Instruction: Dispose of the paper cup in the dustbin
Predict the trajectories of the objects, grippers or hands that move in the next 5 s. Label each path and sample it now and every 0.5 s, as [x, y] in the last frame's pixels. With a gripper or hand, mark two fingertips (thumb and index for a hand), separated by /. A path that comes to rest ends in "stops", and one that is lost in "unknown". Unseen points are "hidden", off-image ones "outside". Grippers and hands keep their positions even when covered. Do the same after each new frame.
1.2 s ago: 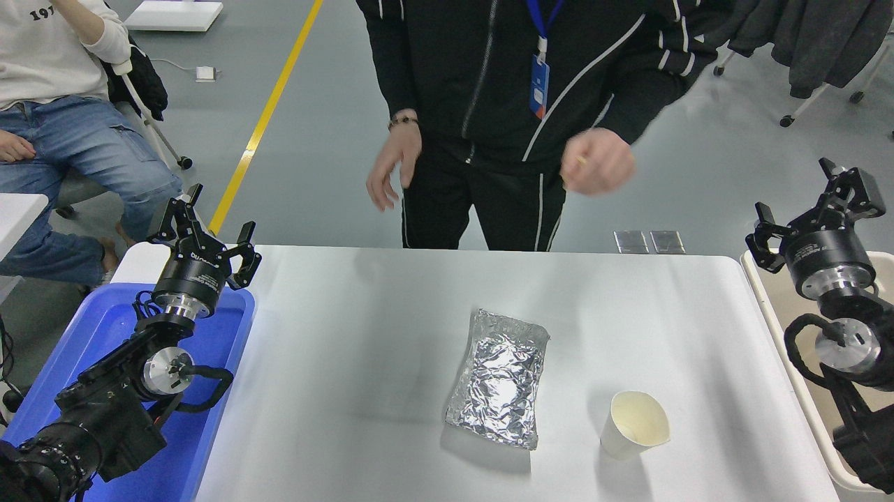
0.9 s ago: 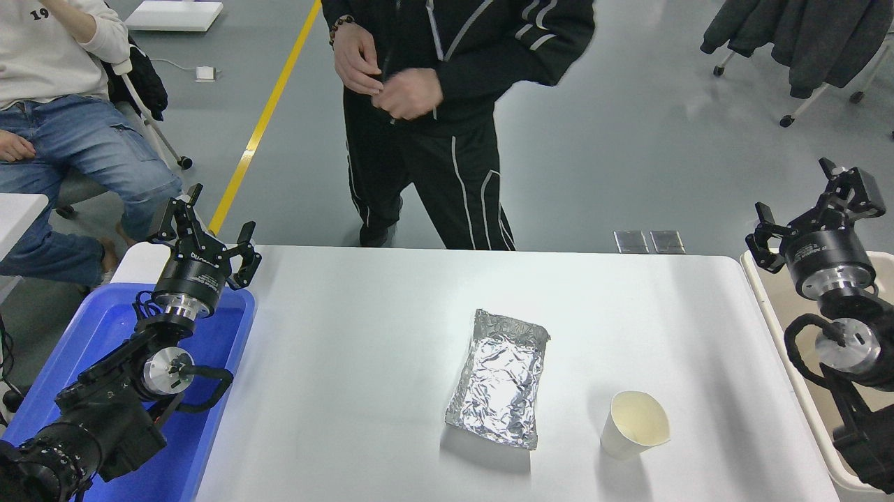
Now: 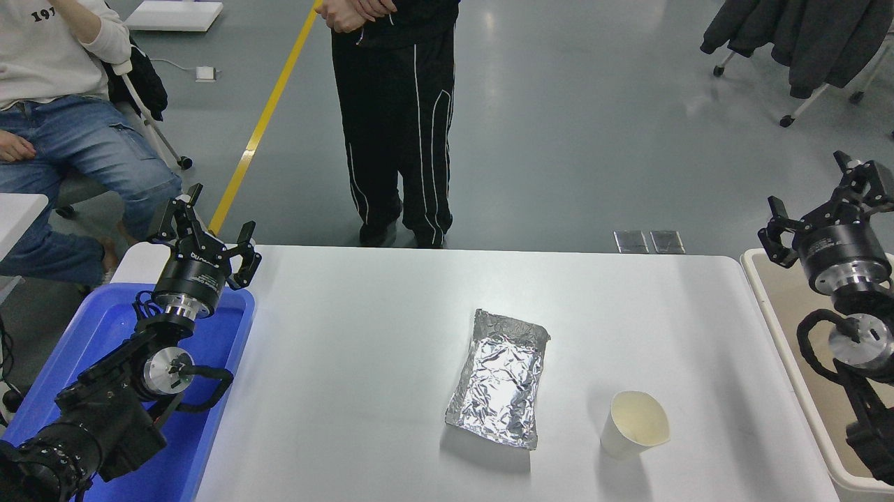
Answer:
white paper cup: [636, 424] [636, 424] [636, 424] [636, 424] [636, 424] [636, 424] [636, 425] [645, 425] [659, 413] [659, 341] [698, 236]
left hand of standing person: [351, 21]/[362, 25] [353, 4]/[353, 11] outside outside [303, 20]/[298, 28] outside outside [319, 18]/[314, 30] [343, 19]/[338, 30] [364, 27]/[356, 38] [367, 30]/[359, 41]
right hand of standing person: [352, 4]/[363, 18] [331, 44]/[344, 57] outside outside outside outside outside [298, 8]/[304, 24] [313, 5]/[325, 18] [351, 2]/[362, 16] [353, 5]/[363, 19]
robot's right gripper: [848, 148]/[783, 190] [853, 146]/[788, 188] [803, 140]/[758, 189] [702, 158]/[718, 200] [636, 293]/[679, 297] [650, 397]/[694, 381] [643, 426]/[685, 407] [658, 423]/[665, 420] [666, 418]/[666, 418] [654, 340]/[654, 340] [696, 227]/[696, 227]

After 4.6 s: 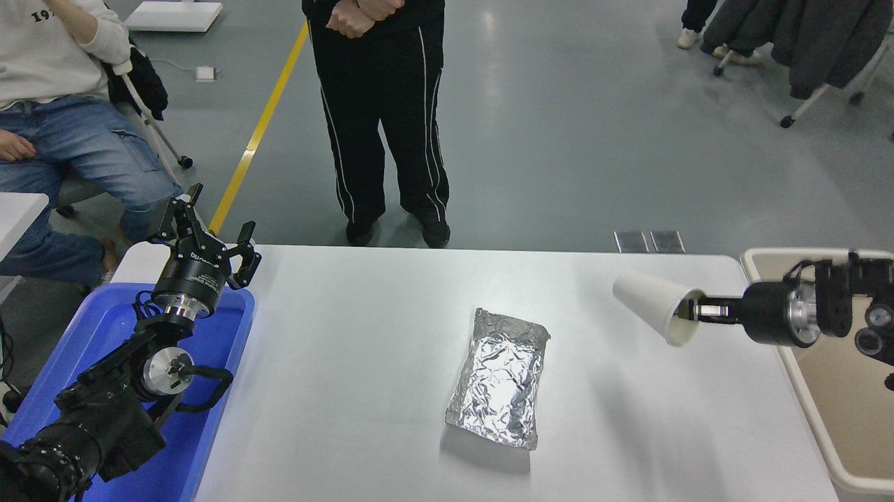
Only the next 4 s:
white paper cup: [661, 307] [709, 214] [826, 161] hidden hidden [853, 369] [828, 378] hidden hidden
robot's right gripper: [657, 312]/[657, 312] [712, 208]/[712, 208] [844, 170]/[844, 170] outside outside [876, 374]/[876, 375] [870, 332]/outside outside [887, 49]/[835, 112]

